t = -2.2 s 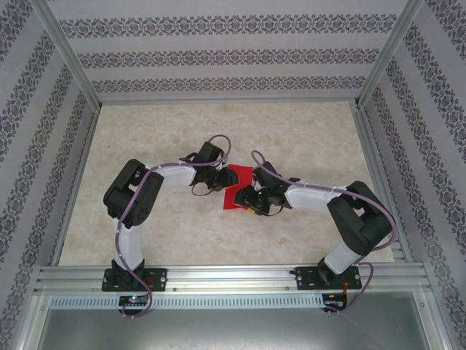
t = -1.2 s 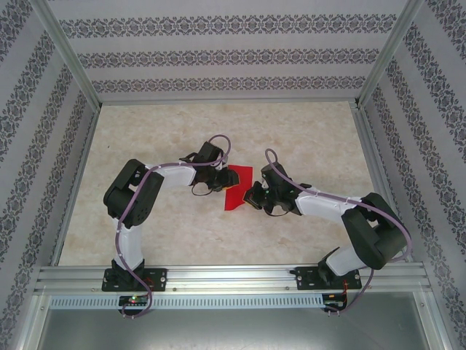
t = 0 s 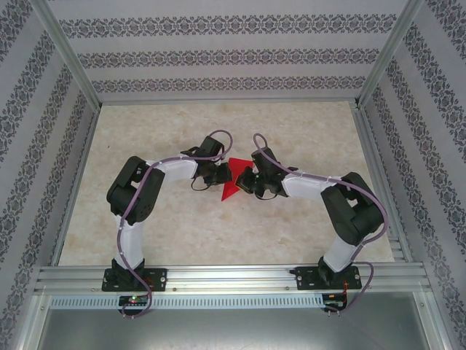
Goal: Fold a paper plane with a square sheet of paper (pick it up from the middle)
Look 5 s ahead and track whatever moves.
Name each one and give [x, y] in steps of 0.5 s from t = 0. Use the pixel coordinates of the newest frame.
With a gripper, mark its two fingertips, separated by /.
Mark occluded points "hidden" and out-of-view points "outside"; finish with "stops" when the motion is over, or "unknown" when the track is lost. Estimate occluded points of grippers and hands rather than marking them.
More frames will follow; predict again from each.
red paper sheet: [238, 176] [238, 176] [239, 176] [238, 180] [237, 185] stops
robot's left gripper: [227, 181]/[229, 180] [228, 180]/[231, 179] [230, 169]/[233, 168] [230, 177]/[232, 176] [229, 185]/[232, 184] stops
robot's right gripper: [236, 185]/[237, 185] [236, 184]/[236, 184] [238, 188]/[238, 188] [240, 191]/[241, 191] [239, 194]/[239, 194] [236, 194]/[236, 194] stops

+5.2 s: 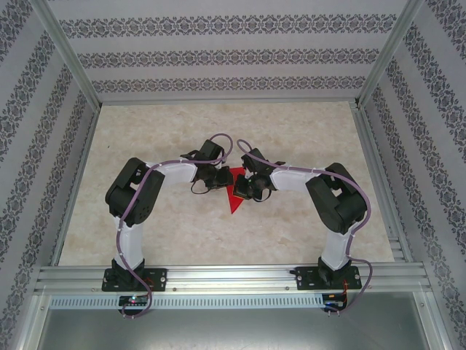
robot's left gripper: [229, 185]/[231, 184] [224, 181]/[228, 180] [214, 177]/[217, 175] [219, 185]/[222, 184] [225, 187]/[227, 186] [232, 191]/[233, 191] stops
robot's right gripper: [235, 196]/[235, 196] [231, 194]/[236, 196] [228, 193]/[236, 196] [230, 193]/[237, 196] [236, 195]/[237, 196] [237, 196]/[237, 196] [237, 195]/[237, 195] [237, 196]/[237, 196] [232, 203]/[232, 203] [233, 208]/[233, 208] [232, 210]/[232, 210]

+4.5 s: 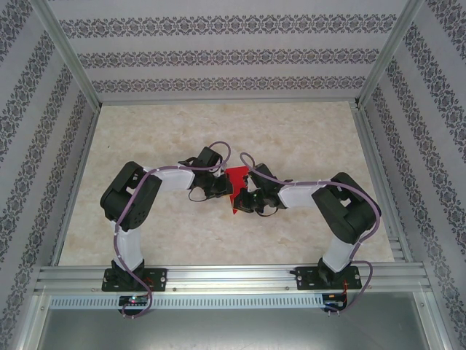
robot's left gripper: [231, 194]/[231, 194] [231, 194]/[231, 194] [231, 194]/[231, 194] [231, 194]/[231, 194] [231, 194]/[231, 194] [233, 187]/[234, 187] [236, 206]/[237, 206] [234, 209]/[234, 208] stops
robot's right gripper: [233, 208]/[233, 208] [232, 210]/[232, 210] [235, 209]/[235, 209] [239, 190]/[239, 190] [242, 195]/[242, 195] [242, 195]/[242, 195] [241, 194]/[241, 194] [241, 195]/[241, 195] [236, 198]/[236, 198] [243, 196]/[243, 196] [253, 184]/[253, 184]

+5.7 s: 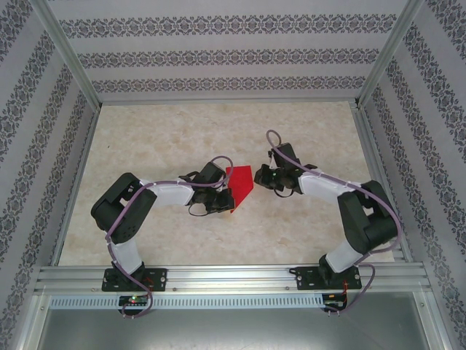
robot's left gripper: [232, 209]/[233, 209] [232, 209]/[232, 209] [232, 209]/[232, 209] [232, 209]/[232, 209] [232, 209]/[232, 209] [231, 212]/[231, 212] [231, 213]/[231, 213] [230, 215]/[231, 215] [228, 213]/[228, 213] [235, 197]/[235, 197] [231, 194]/[231, 194]
robot's right gripper: [254, 181]/[255, 181] [241, 193]/[242, 193] [251, 185]/[251, 185] [240, 185]/[240, 185] [239, 191]/[239, 191] [239, 191]/[239, 191] [239, 191]/[239, 191] [239, 191]/[239, 191] [239, 189]/[239, 190] [251, 177]/[257, 181] [250, 183]/[255, 187]

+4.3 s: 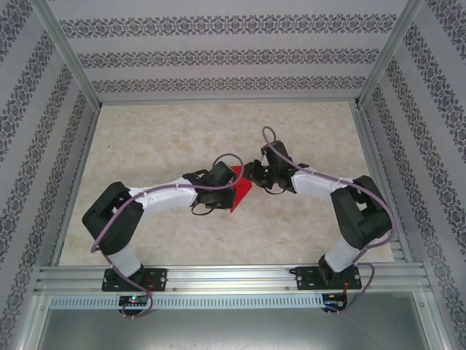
red paper sheet: [238, 185] [238, 185] [238, 185] [238, 185] [239, 175] [239, 176] [239, 180] stops
robot's left gripper: [230, 203]/[230, 203] [235, 196]/[235, 196] [230, 195]/[230, 195] [229, 196]/[230, 196] [225, 189]/[227, 189] [208, 179]/[222, 179] [212, 185]/[225, 189] [220, 186]/[230, 194] [228, 186]/[234, 195] [231, 191]/[233, 193] [232, 191]/[234, 192]
robot's right gripper: [242, 175]/[247, 178] [252, 182]/[257, 186] [245, 182]/[250, 186] [243, 184]/[246, 187] [243, 182]/[243, 182] [238, 170]/[239, 170] [239, 176]/[239, 176] [242, 180]/[242, 180] [242, 180]/[242, 181] [241, 177]/[245, 182] [246, 177]/[252, 185]

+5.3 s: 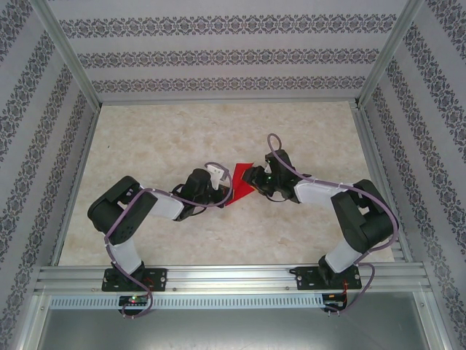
robot's left gripper: [232, 191]/[233, 192] [233, 194]/[234, 194] [232, 193]/[233, 193] [231, 193]/[233, 193] [224, 188]/[231, 186] [225, 185]/[230, 184] [232, 186]/[234, 185] stops

